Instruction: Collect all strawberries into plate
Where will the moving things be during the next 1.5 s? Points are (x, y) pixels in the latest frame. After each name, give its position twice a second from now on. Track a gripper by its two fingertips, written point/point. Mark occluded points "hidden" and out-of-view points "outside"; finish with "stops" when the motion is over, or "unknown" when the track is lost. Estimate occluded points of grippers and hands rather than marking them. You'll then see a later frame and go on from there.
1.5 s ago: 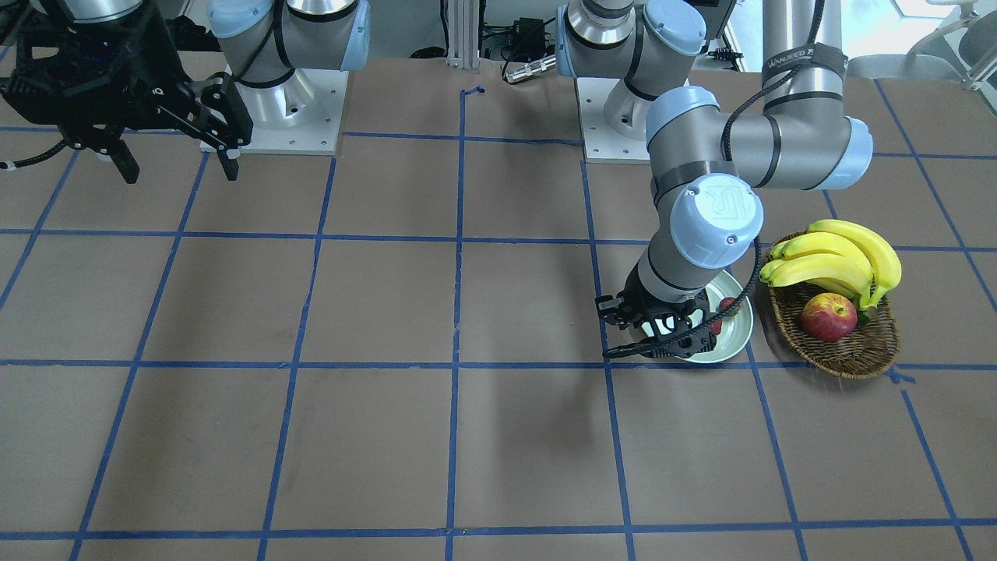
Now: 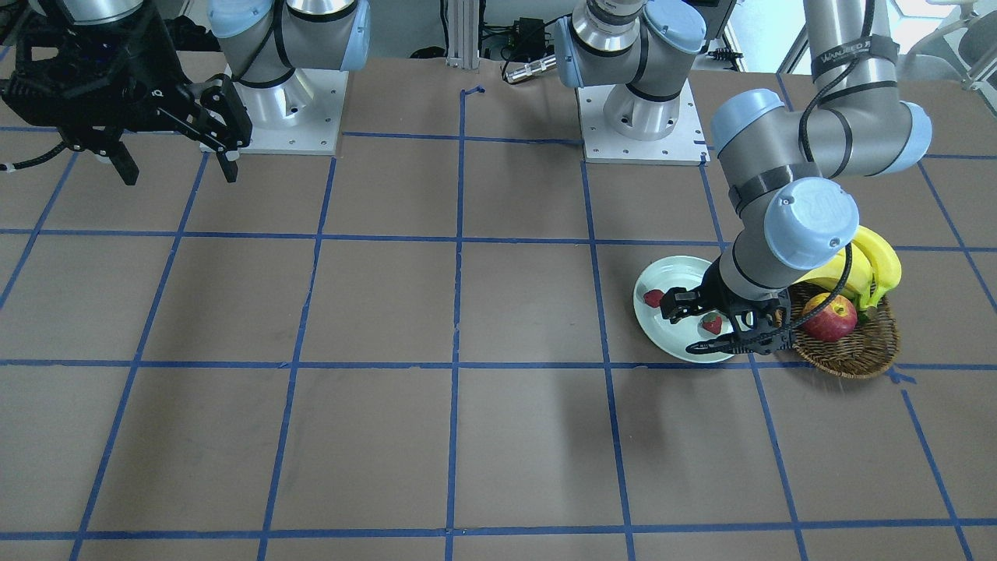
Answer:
robot's left gripper: (722, 311)/(674, 317) (736, 272)/(670, 277) (722, 204)/(647, 203) (717, 177)/(643, 174)

